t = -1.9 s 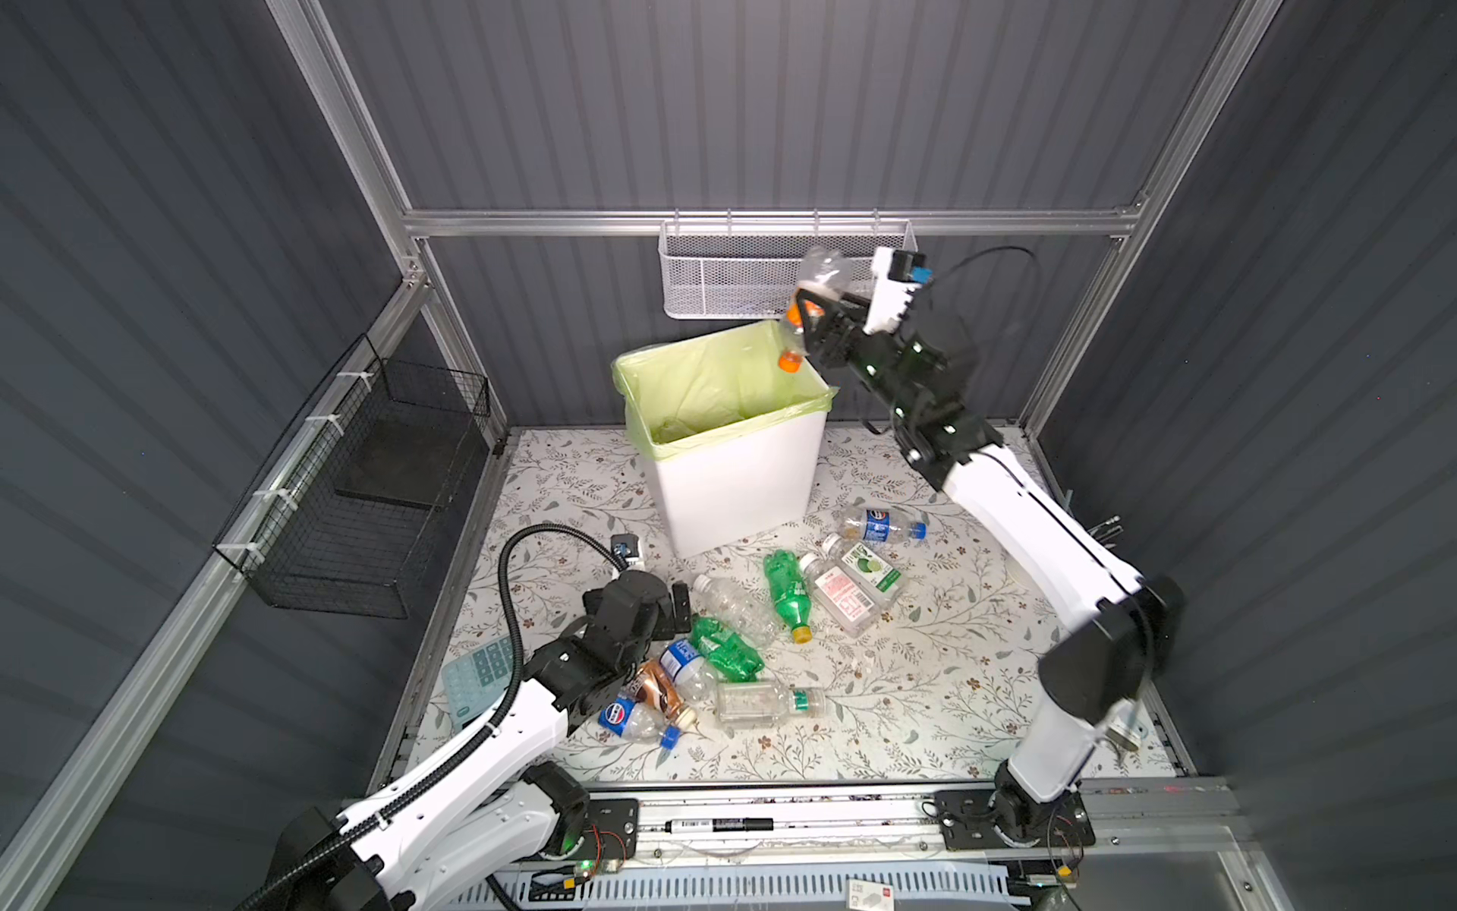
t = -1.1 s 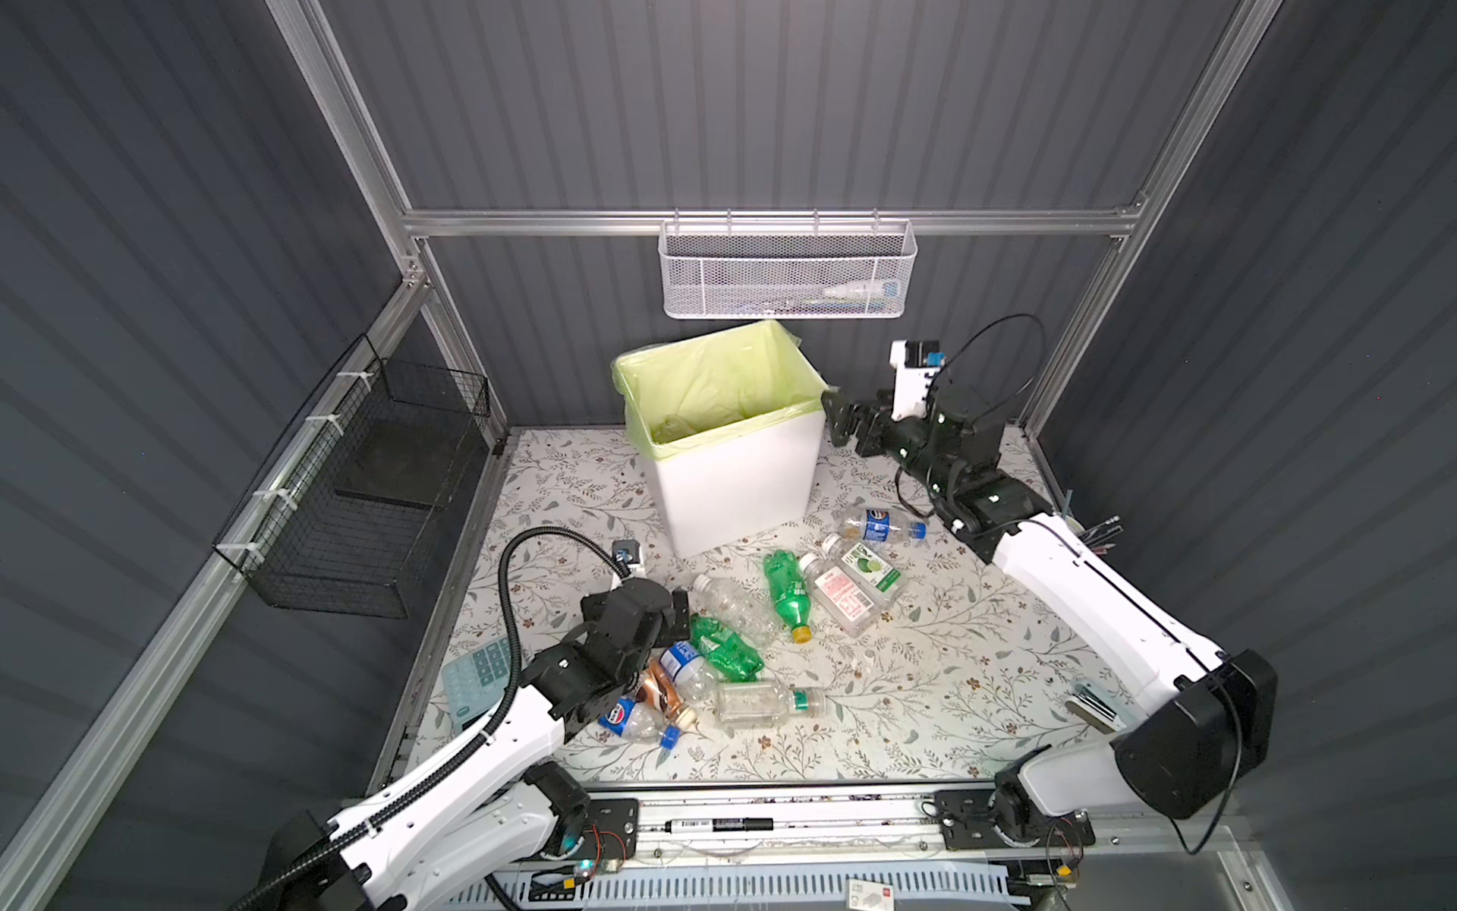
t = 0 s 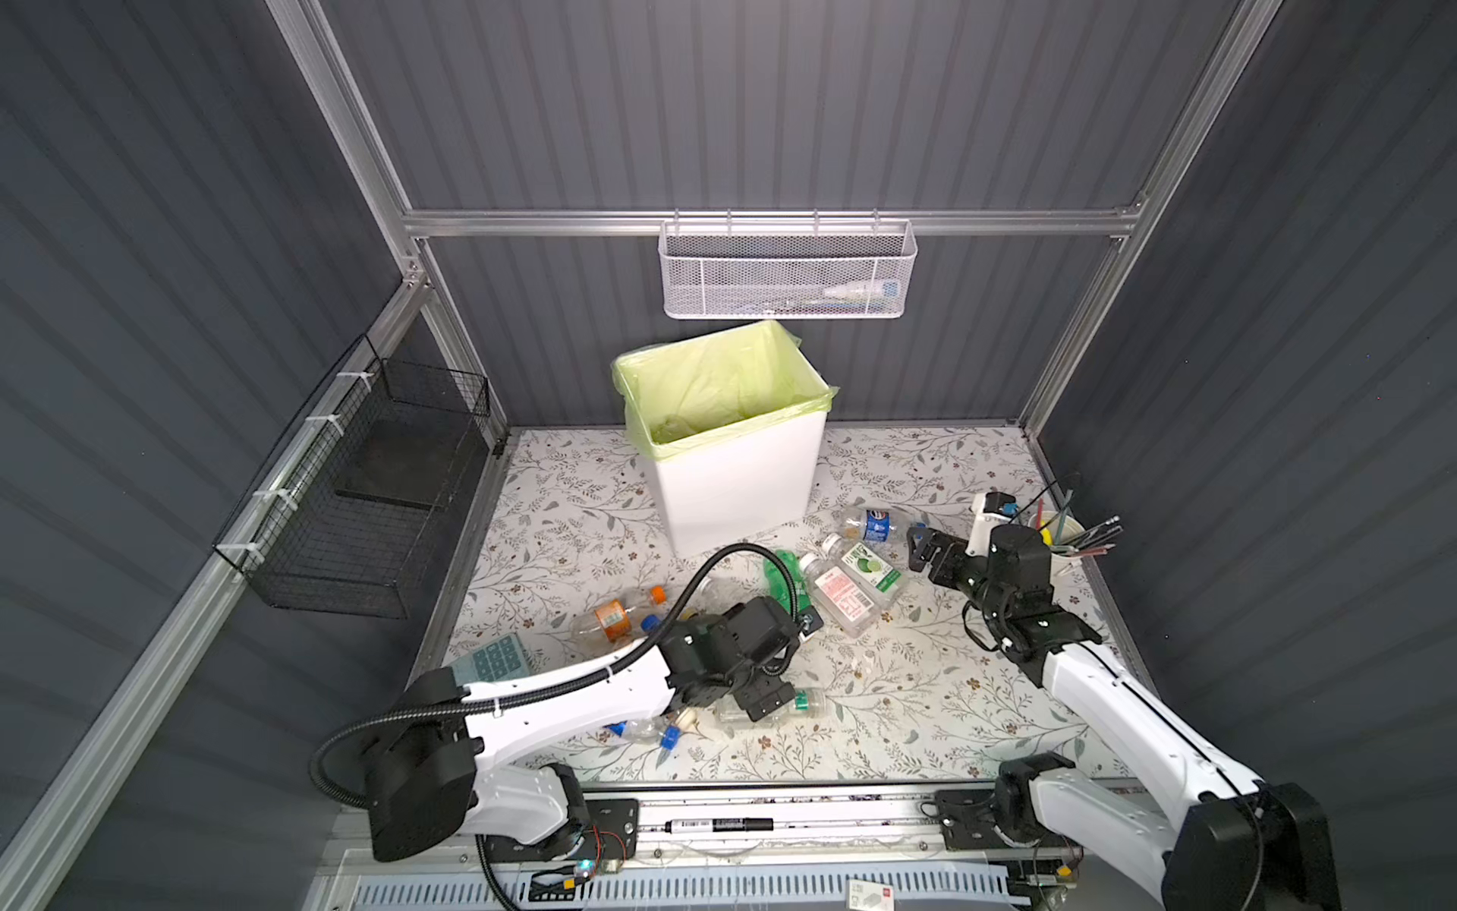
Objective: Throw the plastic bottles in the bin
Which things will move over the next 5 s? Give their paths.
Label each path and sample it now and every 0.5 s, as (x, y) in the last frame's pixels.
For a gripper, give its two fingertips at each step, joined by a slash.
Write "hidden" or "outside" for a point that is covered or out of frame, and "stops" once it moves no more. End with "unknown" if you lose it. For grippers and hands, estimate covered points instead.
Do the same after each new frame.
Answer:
clear bottle with green neck band: (765, 704) (769, 717) (769, 717) hidden (801, 428) hidden hidden hidden hidden (722, 417) (722, 417)
robot's left gripper: (751, 629)/(782, 686) (759, 678)/(775, 734) (761, 688)/(774, 738) (769, 698)/(778, 731) (787, 530)/(812, 559) (731, 305)/(772, 326) (695, 314)/(765, 344) (688, 382)/(753, 409) (650, 481)/(714, 494) (620, 546)/(682, 544) (599, 564)/(662, 557)
robot's right gripper: (911, 531)/(959, 543) (911, 533)/(958, 546) (912, 533)/(959, 547) (915, 532)/(962, 547) (924, 529)/(971, 544) (929, 526)/(977, 541) (928, 525)/(975, 539) (923, 526)/(971, 542) (901, 514)/(952, 518) (818, 548)/(863, 545) (769, 580)/(808, 577)

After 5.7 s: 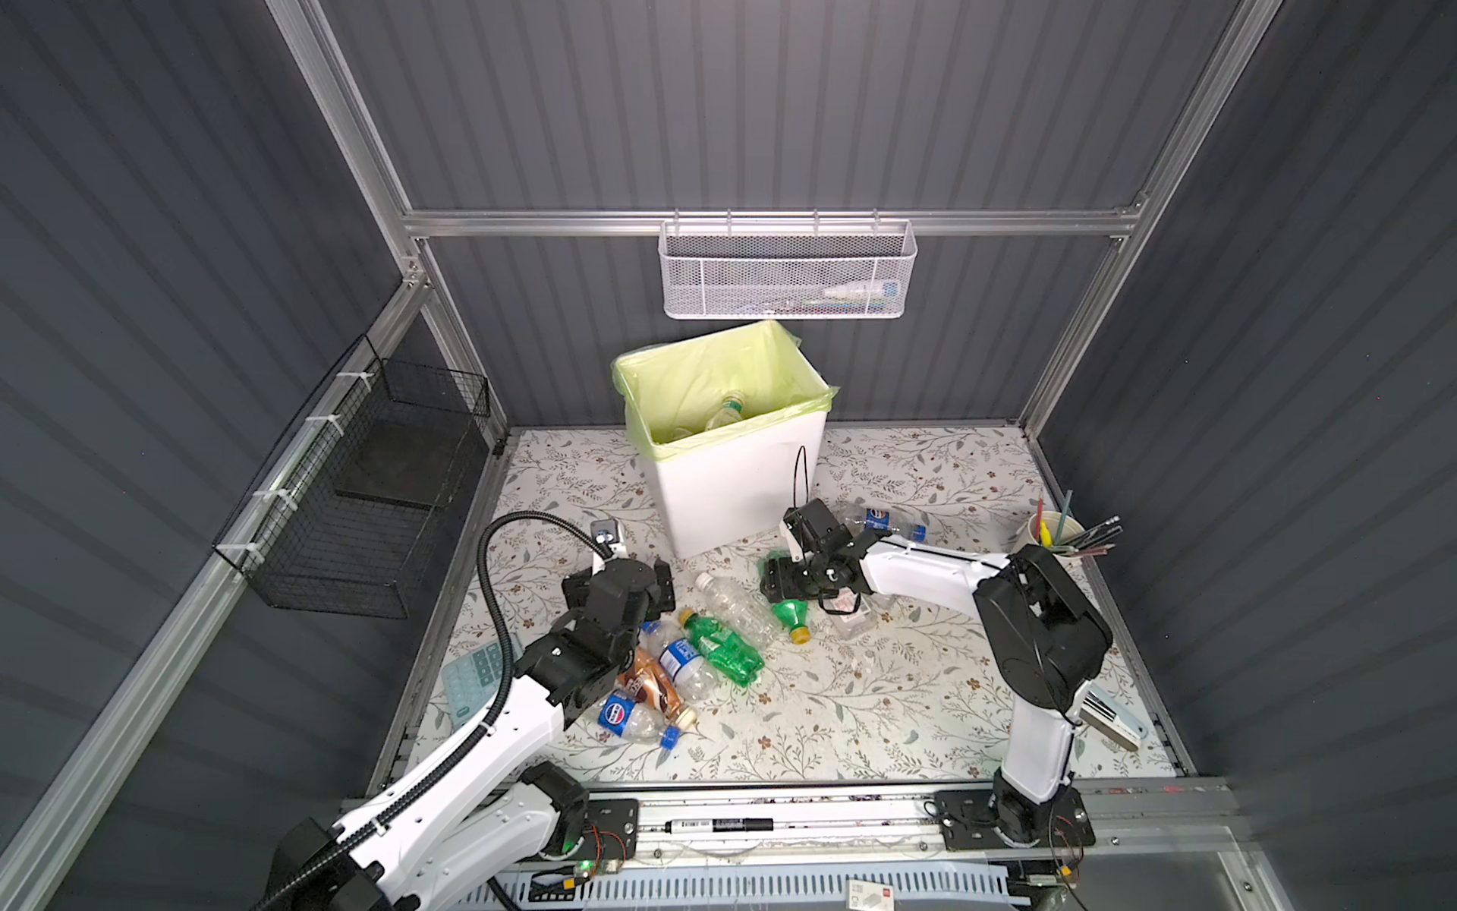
green bottle with yellow cap: (788, 592) (855, 497) (922, 402) (874, 392) (797, 405) (751, 412) stops
clear unlabeled bottle: (738, 606) (738, 606) (738, 606) (738, 606) (738, 606) (738, 606) (738, 606) (738, 606) (744, 600) (777, 572) (867, 435)
robot's left gripper: (596, 571)/(658, 562) (595, 572)/(658, 564) (594, 576)/(656, 567) (604, 577)/(665, 567) (618, 580)/(678, 573) (627, 579)/(686, 572) (598, 588)/(659, 573) (581, 600)/(643, 584) stops
robot's right gripper: (763, 586)/(798, 584) (780, 566)/(806, 564) (896, 422)/(927, 417) (754, 319)/(804, 306) (817, 357)/(875, 345) (828, 520)/(876, 512) (731, 591)/(774, 569) (716, 613)/(754, 584) (738, 604)/(768, 583) (769, 598)/(796, 585) (854, 459)/(890, 445)

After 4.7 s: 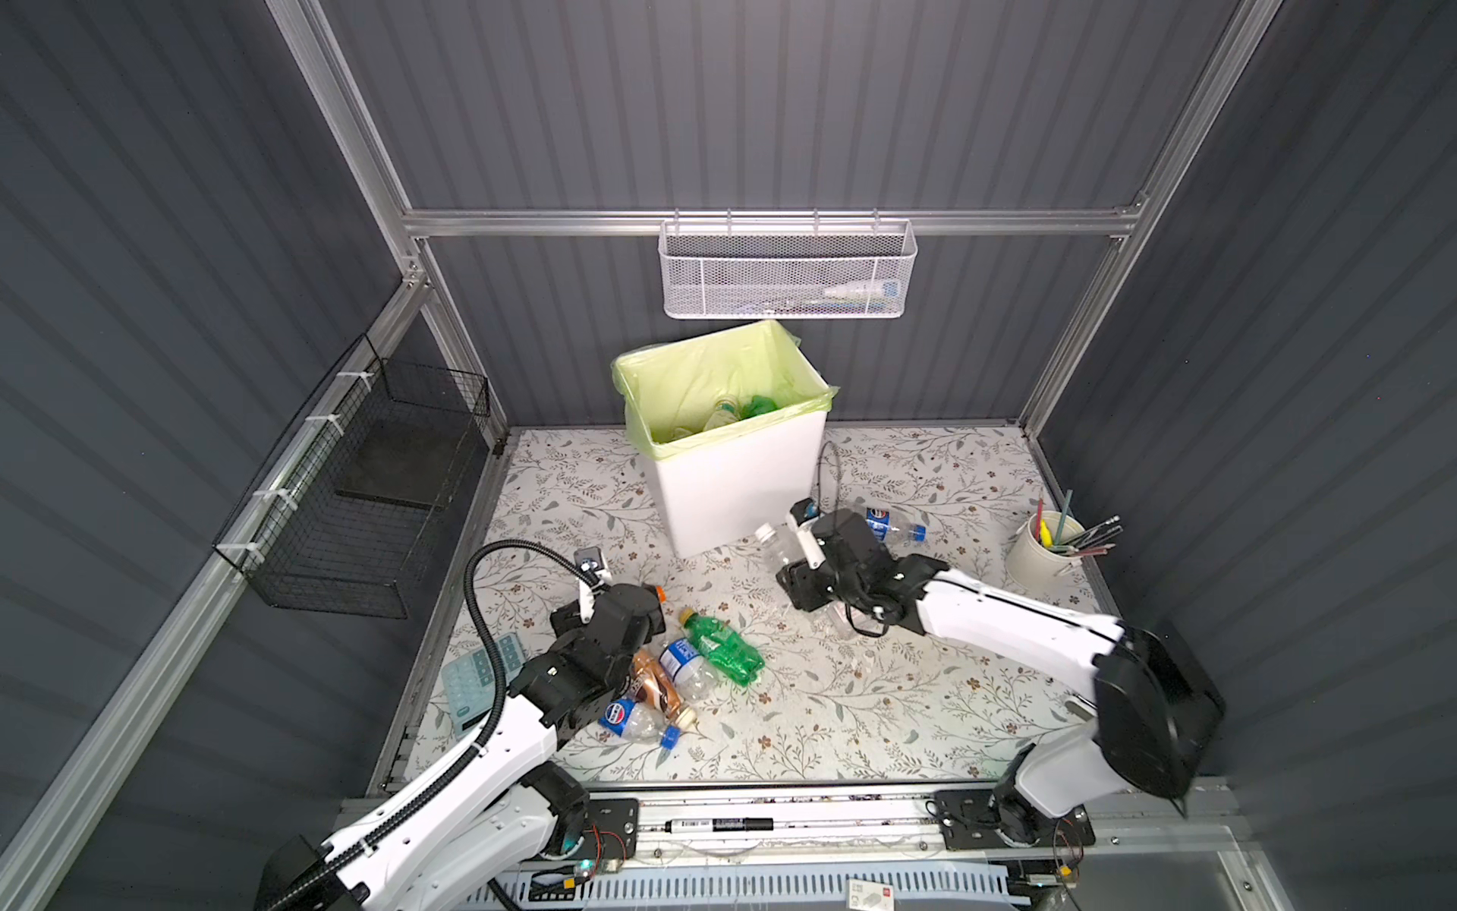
clear unlabeled bottle: (788, 563) (906, 371) (744, 367) (735, 402) stops
clear bottle with pink label: hidden (838, 592) (838, 592) (838, 592) (838, 592) (838, 592) (838, 592) (838, 592) (897, 455) (861, 396) (756, 403)
robot's right gripper: (779, 576)/(807, 563) (877, 391)/(917, 377) (738, 371)/(788, 353) (809, 344)/(870, 328) (827, 504)/(877, 492) (814, 581)/(861, 571) (808, 593)/(853, 581) (816, 596)/(846, 586) (843, 483)/(879, 473) (811, 299)/(851, 285) (763, 374)/(817, 356)

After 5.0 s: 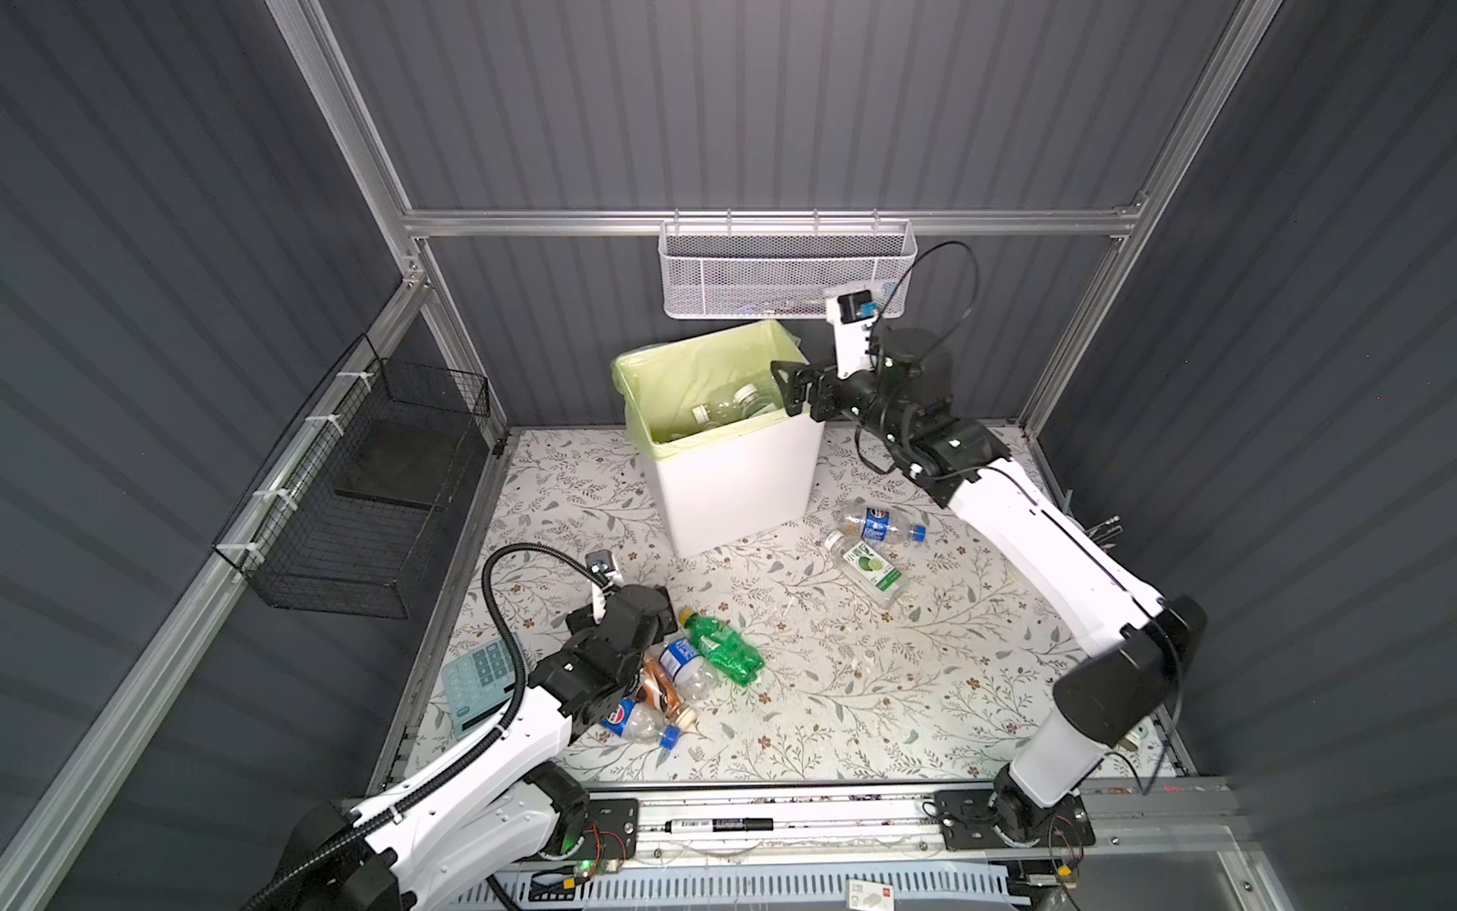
water bottle with blue label and cap: (681, 663) (681, 663) (681, 663) (681, 663) (681, 663) (683, 662) (692, 658) (698, 655) (697, 611) (688, 524) (674, 405)
green bottle with yellow cap: (724, 647) (724, 647) (724, 647) (724, 647) (724, 647) (727, 646) (740, 642) (750, 637) stops
robot's left gripper: (599, 606)/(658, 590) (585, 605)/(646, 589) (597, 569)/(653, 584) (634, 597)/(679, 601) (654, 624)/(698, 613) (663, 646)/(703, 628) (675, 648)/(714, 630) (689, 647)/(723, 630) (700, 637)/(724, 626) (681, 537)/(708, 532) (668, 370)/(701, 373)
robot's right gripper: (770, 371)/(825, 352) (840, 484)/(892, 473) (873, 523)/(924, 523) (875, 529)/(924, 531) stops

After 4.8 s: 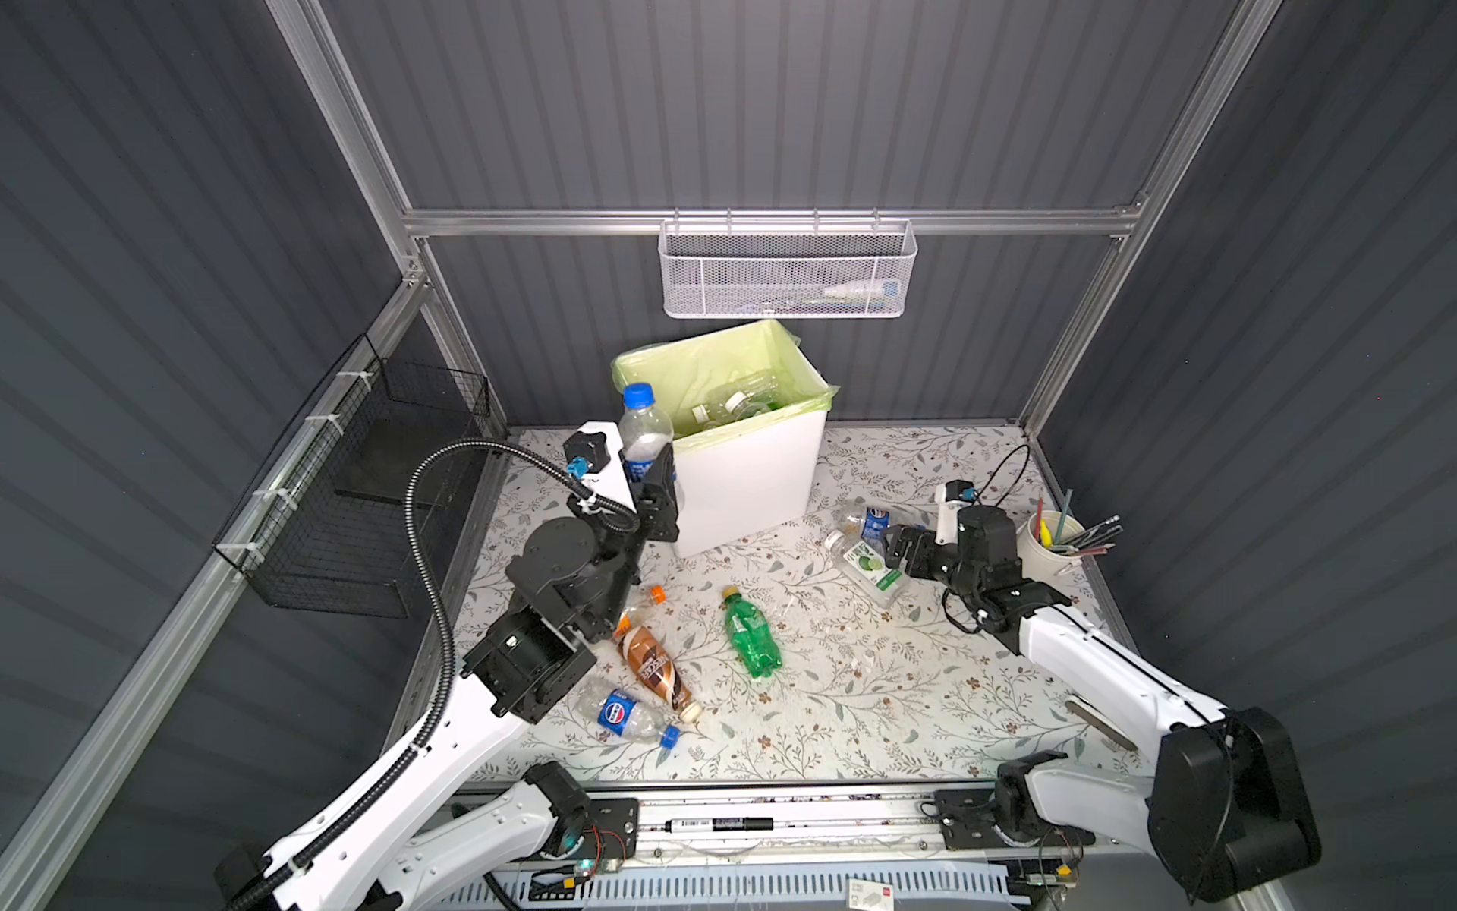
water bottle with blue label and cap: (646, 444) (706, 360) (686, 405) (684, 409) (683, 410) (683, 410) (683, 410) (683, 410) (683, 410) (683, 410) hidden
green bottle with yellow cap: (751, 635) (751, 635) (751, 635) (751, 635) (752, 635) (760, 634) (769, 629) (776, 626) (781, 591) (768, 517) (701, 381)
robot's left gripper: (642, 448)/(674, 449) (675, 355)/(737, 359) (649, 389)/(717, 394) (713, 560)/(773, 566) (721, 625)/(778, 628) (733, 621)/(783, 622) (761, 605)/(795, 611) (756, 601)/(802, 616) (768, 610)/(800, 621) (763, 485)/(801, 500) (681, 336)/(732, 352)

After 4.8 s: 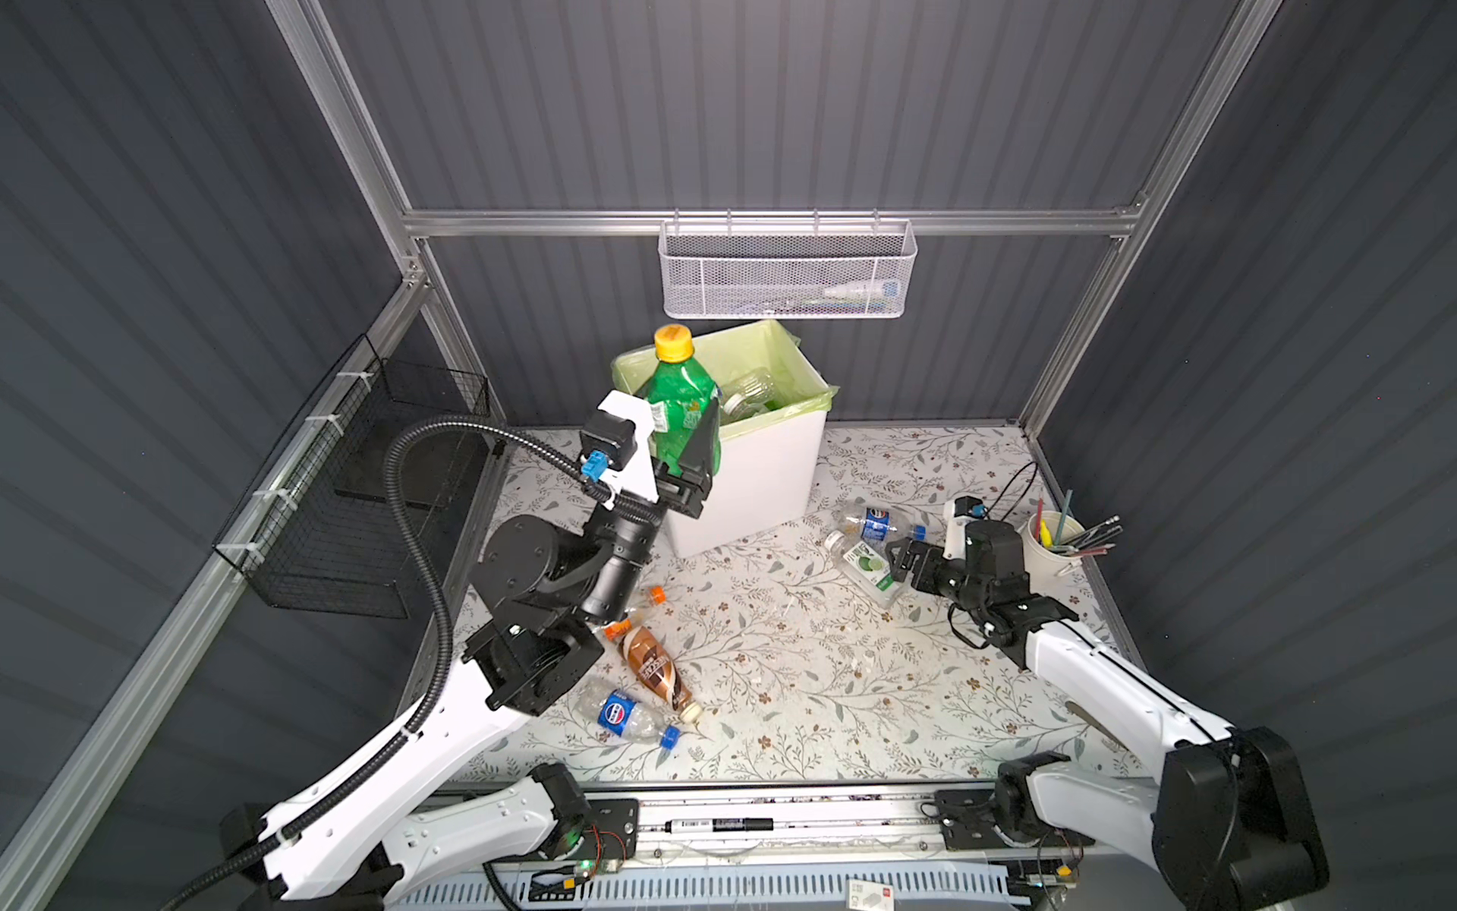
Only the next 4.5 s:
green bottle with yellow cap: (681, 405) (729, 362) (736, 395) (731, 405) stops
clear bottle with green and white label: (865, 565) (865, 565) (865, 565) (865, 565) (865, 565) (885, 502) (911, 423) (888, 339) (729, 375) (681, 426)
robot's left gripper: (671, 384)/(723, 403) (700, 335)/(765, 354) (659, 370)/(732, 388) (606, 485)/(676, 489) (574, 548)/(642, 540) (572, 557)/(639, 547) (582, 579)/(645, 566) (597, 588)/(658, 573) (609, 588)/(668, 573) (616, 590)/(674, 576)
robot's right gripper: (890, 546)/(936, 556) (895, 541)/(943, 550) (883, 543)/(932, 546) (846, 556)/(894, 544) (840, 575)/(884, 557) (847, 576)/(877, 562) (860, 499)/(894, 489) (870, 334)/(906, 327) (756, 384)/(803, 366) (838, 419)/(893, 397)

